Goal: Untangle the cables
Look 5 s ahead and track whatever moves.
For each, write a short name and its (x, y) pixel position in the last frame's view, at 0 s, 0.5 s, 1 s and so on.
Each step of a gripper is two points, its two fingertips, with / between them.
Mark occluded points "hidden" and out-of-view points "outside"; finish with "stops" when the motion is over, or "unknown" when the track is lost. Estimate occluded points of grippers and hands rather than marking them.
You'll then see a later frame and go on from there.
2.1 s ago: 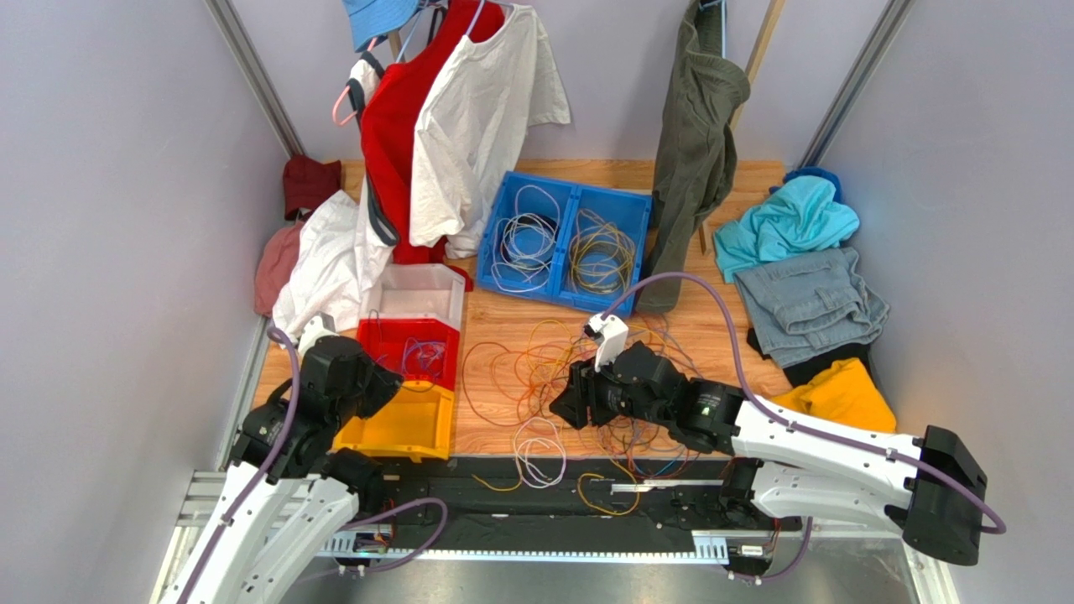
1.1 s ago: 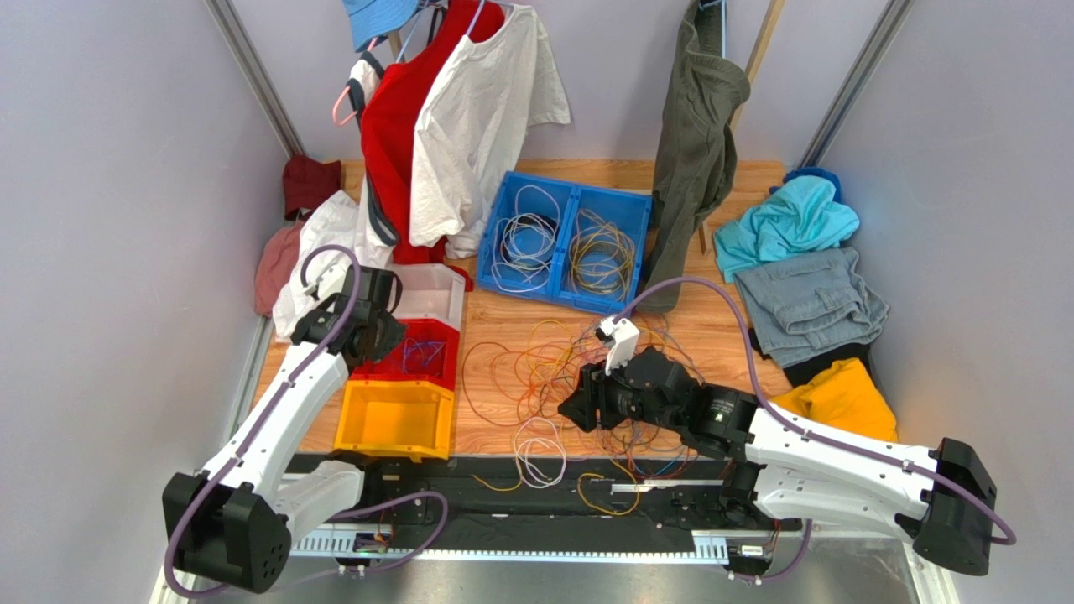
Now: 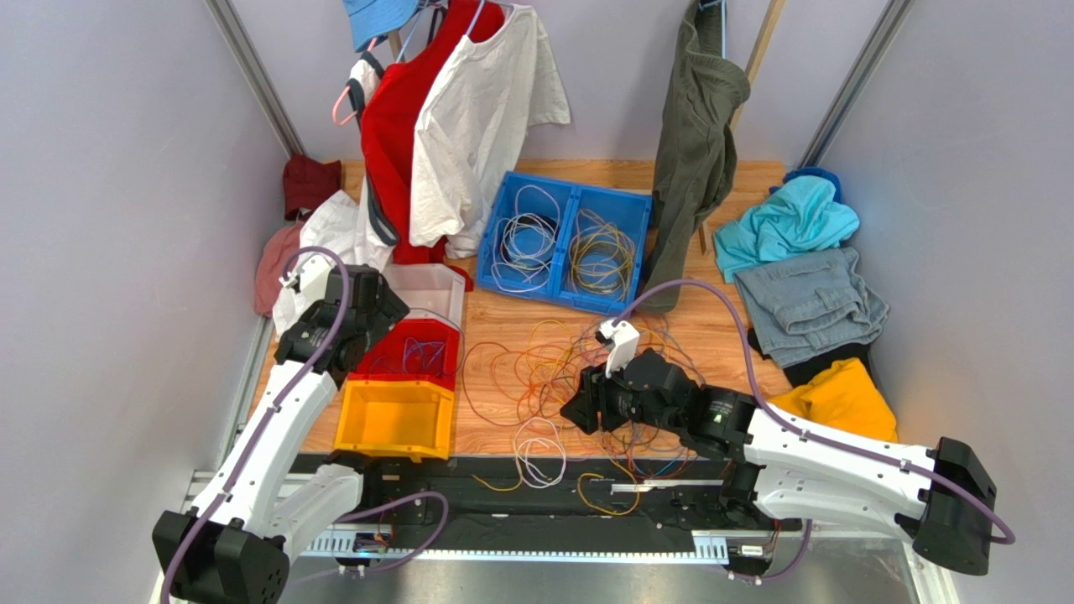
robot's left gripper: (356, 341)/(392, 307) (367, 334)/(402, 304) (361, 355)/(396, 320) (362, 357)/(397, 323) (358, 359)/(391, 324) (350, 361)/(383, 324) (346, 364)/(378, 327) (345, 364)/(377, 328) (348, 359)/(380, 323) (426, 353)/(462, 334) (484, 345)/(525, 338)
robot's right gripper: (562, 410)/(579, 401) (505, 364)/(532, 347) (455, 327)/(483, 312) (448, 332)/(466, 323) (448, 345)/(448, 345) (424, 363)/(424, 363) (408, 333)/(408, 333) (399, 344)/(409, 331) (420, 329)/(446, 300) (536, 344)/(568, 323) (600, 352)/(634, 340)

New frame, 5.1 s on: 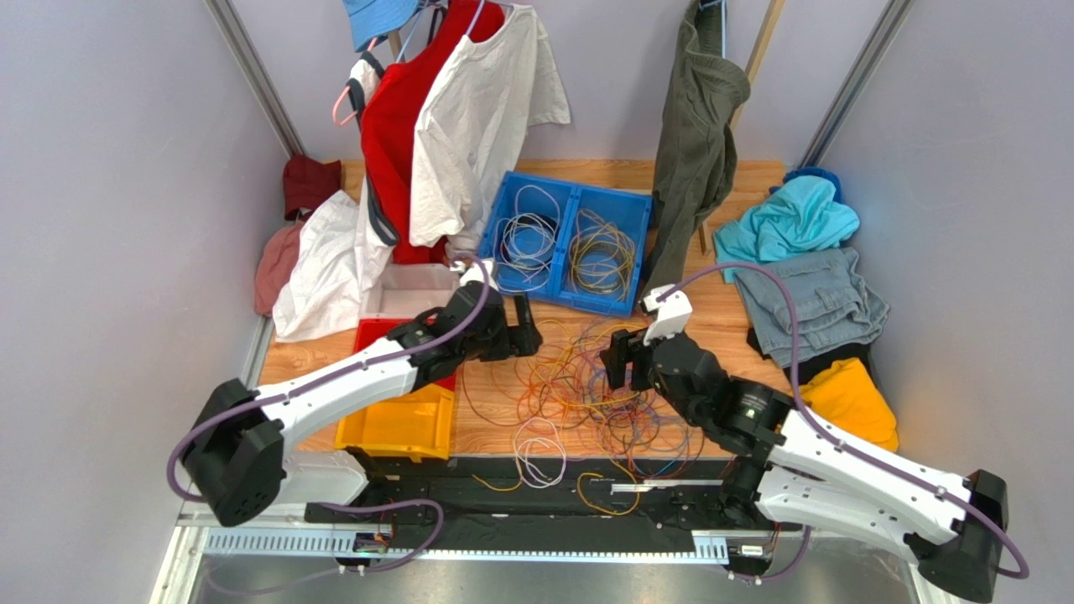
robot's left gripper: (498, 344)/(540, 339) (504, 352)/(546, 349) (469, 343)/(509, 334) (503, 375)/(525, 372) (503, 362)/(531, 358) (511, 370)/(537, 367) (515, 359)/(541, 356) (523, 335)/(546, 332) (543, 318)/(545, 317) (520, 333)/(520, 333) (504, 343)/(523, 342)
robot's right gripper: (603, 352)/(638, 342) (598, 362)/(623, 357) (593, 340)/(618, 335) (608, 352)/(633, 348) (610, 363)/(635, 359) (616, 374)/(640, 370) stops

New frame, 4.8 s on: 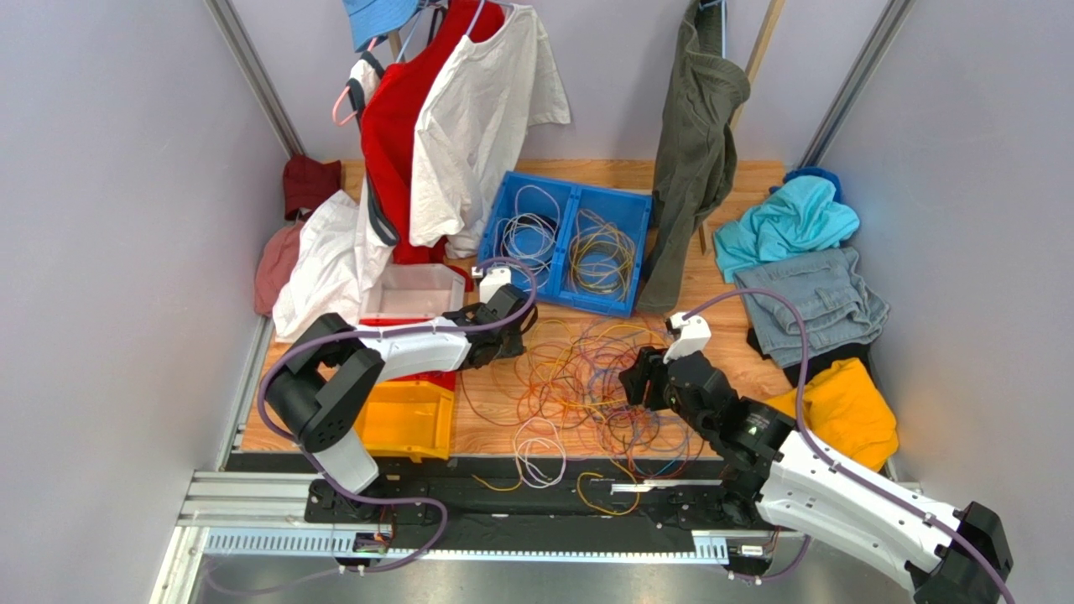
yellow cable: (591, 371) (591, 371) (591, 371) (593, 369) (599, 351) (617, 341) (618, 337) (620, 338) (627, 339) (625, 339) (565, 291)
robot's left gripper: (505, 343)/(515, 342) (510, 342)/(530, 342) (515, 333)/(534, 332) (502, 344)/(521, 342) (495, 342)/(513, 339) (491, 315)/(519, 317) (557, 324)/(578, 352) (585, 354)/(606, 384) (603, 339)/(616, 356) (604, 340)/(604, 340) (552, 204)/(552, 204)
robot's right gripper: (622, 374)/(645, 372) (622, 377)/(646, 374) (641, 358)/(670, 360) (644, 333)/(668, 336) (654, 317)/(654, 317) (656, 242)/(656, 242) (626, 252)/(626, 252) (630, 256)/(630, 256) (638, 258)/(638, 258) (646, 273)/(646, 273) (644, 336)/(668, 326)

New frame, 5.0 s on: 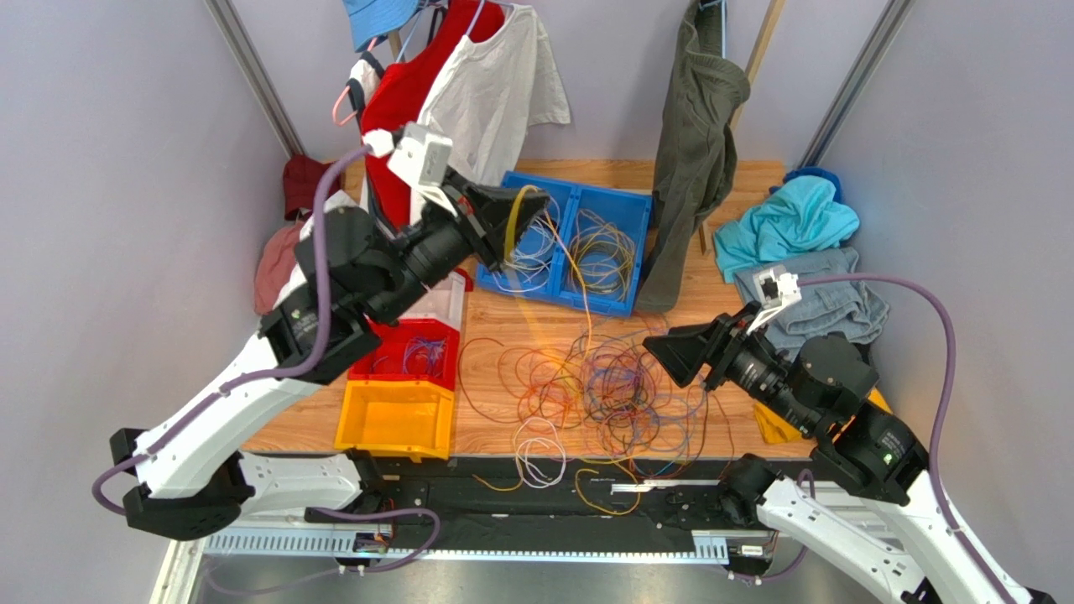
yellow cable: (559, 285) (511, 240) (542, 199) (566, 162) (589, 146) (604, 172) (608, 212) (609, 241) (601, 251) stops
robot's left gripper: (549, 196)/(549, 196) (562, 131)/(562, 131) (568, 90)/(568, 90) (589, 53)/(589, 53) (606, 7)/(606, 7) (624, 26)/(624, 26) (642, 102)/(642, 102) (625, 150)/(625, 150) (583, 163)/(583, 163) (581, 165)/(603, 171) (565, 155)/(591, 162)
robot's right gripper: (645, 338)/(669, 329) (660, 360)/(683, 353) (659, 364)/(682, 358) (661, 364)/(685, 360) (657, 363)/(681, 358) stops

